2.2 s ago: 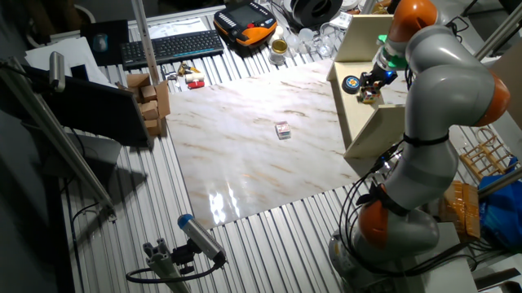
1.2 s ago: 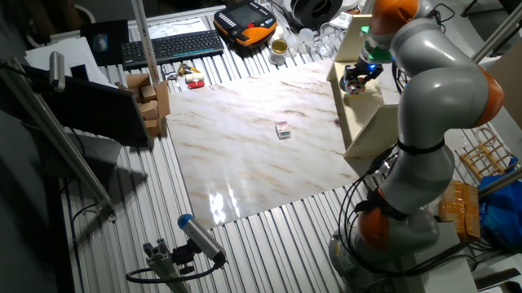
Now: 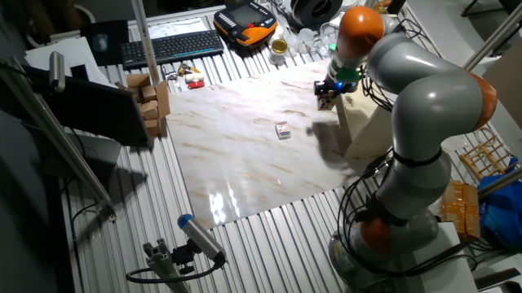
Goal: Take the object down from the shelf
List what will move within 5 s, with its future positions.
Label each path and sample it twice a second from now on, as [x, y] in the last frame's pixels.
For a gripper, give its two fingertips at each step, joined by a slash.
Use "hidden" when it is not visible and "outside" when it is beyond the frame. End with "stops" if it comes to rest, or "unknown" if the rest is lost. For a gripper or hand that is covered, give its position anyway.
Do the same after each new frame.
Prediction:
Rubik's cube: [325, 102] [322, 104] [319, 107] [319, 107] [319, 108] [314, 108] [309, 111] [306, 114] [302, 118] stops
gripper: [318, 99]/[330, 98] [313, 102]/[326, 102] [311, 104]/[323, 104] [310, 105]/[323, 104] [311, 106]/[323, 103] [307, 106]/[318, 104] [301, 110]/[312, 106] [297, 113]/[309, 110] [295, 116]/[306, 113] [293, 119]/[304, 116] [293, 120]/[304, 117]

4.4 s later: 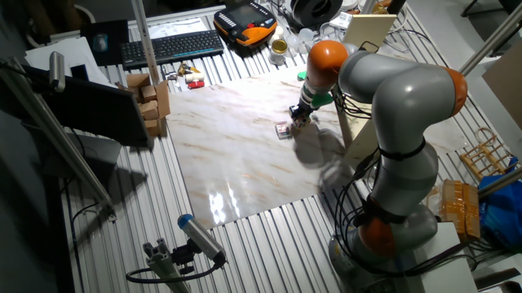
gripper: [294, 118]/[305, 115] [293, 120]/[304, 117] [293, 120]/[303, 117] [292, 121]/[303, 118] [292, 122]/[303, 119] [292, 122]/[302, 119] [291, 122]/[302, 119] [290, 122]/[304, 118] [290, 117]/[307, 113] [298, 109]/[311, 105] [312, 98]/[316, 97]

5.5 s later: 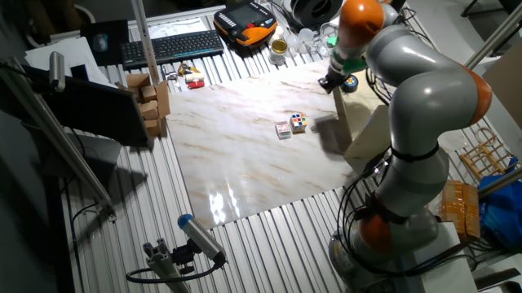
gripper: [326, 92]/[326, 92] [337, 90]/[337, 90] [339, 91]/[339, 91] [339, 91]/[339, 91] [342, 87]/[342, 87] [346, 83]/[348, 82] [344, 82]/[353, 80] [341, 81]/[358, 77] stops

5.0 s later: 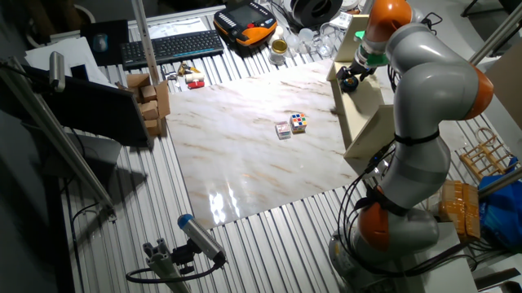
round black and blue tin: [349, 84] [349, 84] [349, 84] [349, 83] [347, 82] [340, 82] [331, 86] [326, 91] [324, 92] [323, 93] [316, 92]
gripper: [338, 83]/[357, 80] [337, 84]/[356, 81] [337, 85]/[356, 82] [337, 85]/[353, 82] [337, 84]/[351, 81] [331, 83]/[346, 80] [320, 88]/[336, 86] [314, 95]/[330, 93] [314, 96]/[329, 93] [314, 96]/[329, 93] [306, 94]/[321, 90]

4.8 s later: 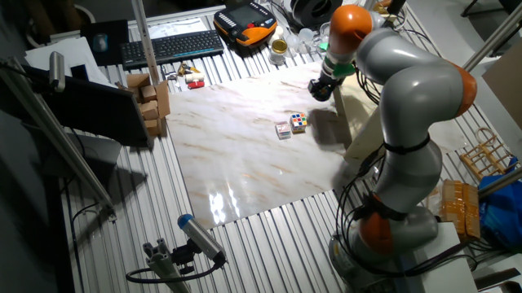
round black and blue tin: [321, 93] [309, 91] [298, 96] [287, 102] [276, 108] [278, 110] stops
gripper: [312, 95]/[327, 91] [298, 94]/[314, 90] [286, 99]/[302, 95] [273, 106]/[289, 102] [268, 110]/[283, 106] [270, 111]/[284, 107] [270, 112]/[284, 108] stops

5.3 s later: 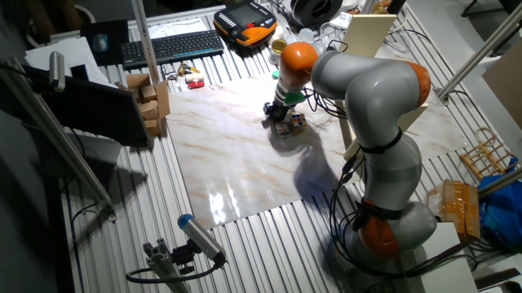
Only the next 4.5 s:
gripper: [269, 115]/[283, 112] [268, 116]/[282, 112] [268, 116]/[282, 111] [268, 116]/[282, 111] [267, 116]/[284, 110] [267, 113]/[285, 107] [270, 109]/[283, 105] [279, 104]/[283, 103] stops

